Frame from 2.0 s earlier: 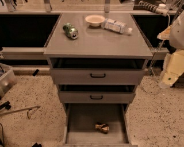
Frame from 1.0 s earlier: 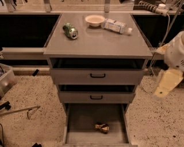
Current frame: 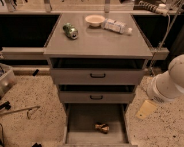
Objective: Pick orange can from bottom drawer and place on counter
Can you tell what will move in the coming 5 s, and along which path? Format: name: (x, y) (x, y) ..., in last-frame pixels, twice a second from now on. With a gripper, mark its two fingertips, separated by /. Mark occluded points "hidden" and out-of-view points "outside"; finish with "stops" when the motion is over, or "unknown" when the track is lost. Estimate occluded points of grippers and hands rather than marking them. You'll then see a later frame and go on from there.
robot gripper: (138, 118)/(148, 79) (136, 119)/(145, 81) (128, 122)/(137, 88) (122, 128)/(131, 96) (121, 131)/(130, 101) (114, 135)/(121, 107) (107, 137)/(113, 111) (105, 140)/(111, 115) (103, 139)/(110, 116) (102, 136)/(108, 115) (101, 135)/(107, 115)

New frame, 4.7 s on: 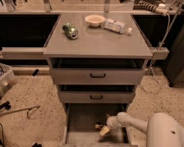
crushed orange can: (102, 128) (102, 128) (102, 128) (102, 128) (102, 128) (102, 126) (104, 121) (105, 117) (108, 114) (112, 109) (112, 97)
robot gripper: (101, 134)/(107, 115) (101, 135)/(106, 115) (101, 137)/(107, 117) (100, 136)/(106, 119) (100, 134)/(104, 121) (101, 129)/(103, 121) (102, 124)/(105, 116) (103, 121)/(106, 113) (106, 118)/(109, 110) (111, 113)/(114, 103) (111, 101)/(114, 91)

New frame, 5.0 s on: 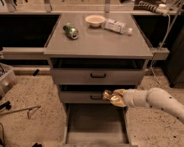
crushed orange can: (112, 97) (113, 94) (117, 80) (123, 61) (129, 42) (125, 37) (121, 32) (116, 28) (107, 25) (100, 34) (98, 38)
robot gripper: (111, 101)/(114, 91) (111, 99)/(114, 89) (115, 87)/(119, 74) (121, 68)/(125, 54) (127, 51)/(131, 34) (124, 45)/(128, 29) (121, 39)/(125, 24) (116, 34)/(119, 20) (107, 31)/(110, 18) (101, 38)/(102, 26) (98, 42)/(100, 31)

